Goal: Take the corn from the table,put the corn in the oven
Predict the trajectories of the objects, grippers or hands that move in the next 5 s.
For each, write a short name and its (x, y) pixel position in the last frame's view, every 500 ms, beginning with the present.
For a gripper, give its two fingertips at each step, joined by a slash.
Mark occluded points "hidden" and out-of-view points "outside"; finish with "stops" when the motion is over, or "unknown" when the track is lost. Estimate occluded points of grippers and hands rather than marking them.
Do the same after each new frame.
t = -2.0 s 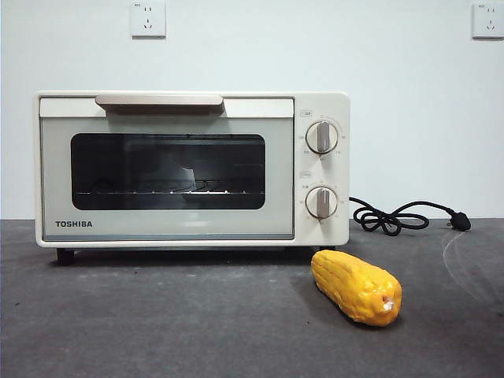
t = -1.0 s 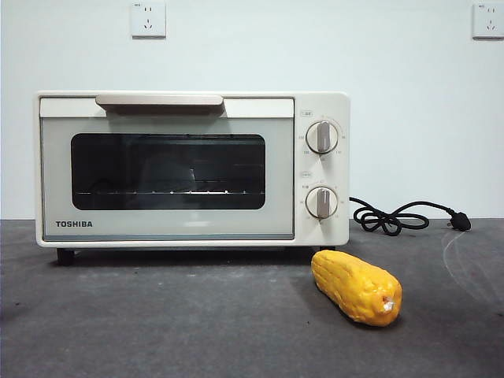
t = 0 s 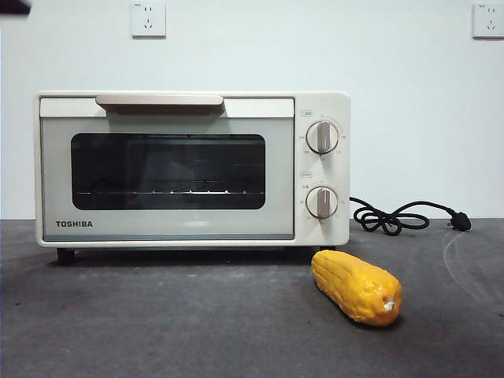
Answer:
yellow corn cob: (357, 287) (357, 287) (357, 287) (357, 287) (357, 287) (353, 281) (320, 203) (345, 20) (359, 3) (360, 4) (328, 3)
oven door with glass window: (167, 169) (167, 169) (167, 169) (167, 169) (167, 169) (167, 169) (167, 169) (167, 169) (166, 169) (158, 179) (155, 257)
left gripper: (28, 12)/(29, 7) outside outside outside outside outside outside (143, 51)/(146, 46) (139, 97)/(144, 93) (126, 108)/(131, 103) (117, 70)/(124, 65)
right gripper: outside outside outside (306, 72)/(383, 113) (307, 233)/(389, 240) (316, 281)/(375, 274) (291, 200)/(336, 192) (307, 15)/(354, 16) outside outside outside

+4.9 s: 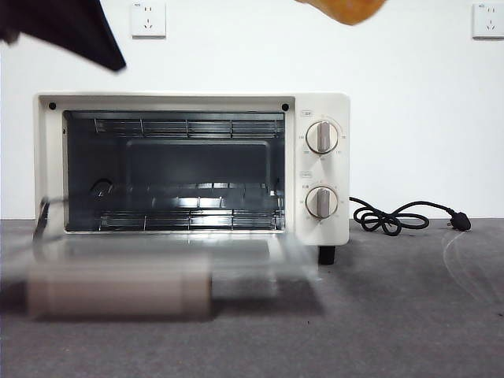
yellow corn cob: (343, 2) (220, 4) (153, 82) (153, 152) (186, 165) (168, 177) (160, 181) stops
right gripper: outside outside (128, 108)/(150, 98) (121, 133)/(154, 151) (158, 154)/(190, 164) (143, 156)/(170, 176) (105, 177)/(146, 193) (172, 85)/(193, 92) outside outside (367, 14)/(472, 12)

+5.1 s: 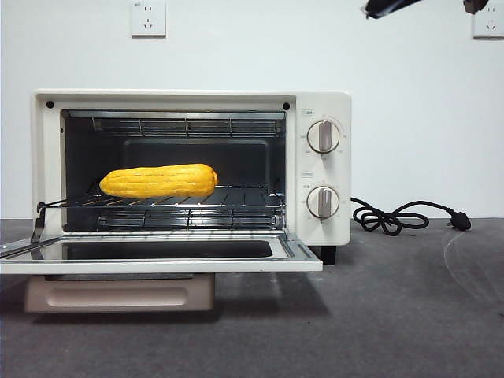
yellow corn cob: (160, 181) (160, 181) (160, 181) (160, 181) (161, 180) (165, 173) (171, 171) (175, 175) stops
oven door with glass window: (155, 258) (155, 258) (155, 258) (155, 258) (158, 250) (160, 216) (163, 176) (169, 168) stops
left gripper: outside outside outside outside outside outside (16, 162)/(19, 157) (33, 123)/(36, 118) (34, 123)/(37, 119) (31, 127)/(35, 122) (36, 93)/(40, 89)
right gripper: (367, 14)/(472, 12) (372, 20)/(473, 14) (372, 20)/(473, 14) (372, 20)/(474, 14) (375, 21)/(476, 15) (376, 21)/(477, 16) (376, 21)/(477, 16) (375, 21)/(476, 15) (372, 20)/(473, 14) stops

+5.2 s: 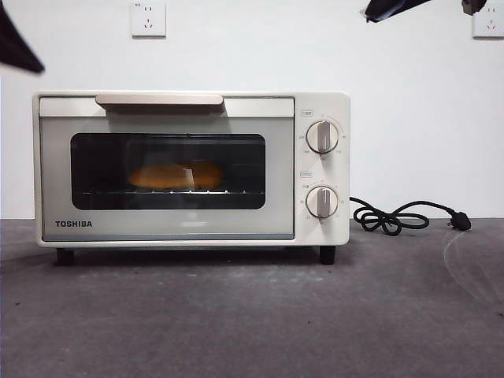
right gripper: (368, 19)/(469, 13) (361, 19)/(462, 10) (365, 30)/(466, 9) (374, 40)/(474, 9) (386, 52)/(487, 7) (391, 56)/(492, 7) (392, 57)/(492, 7) (392, 56)/(492, 7) (391, 56)/(491, 6) (391, 56)/(491, 6) outside

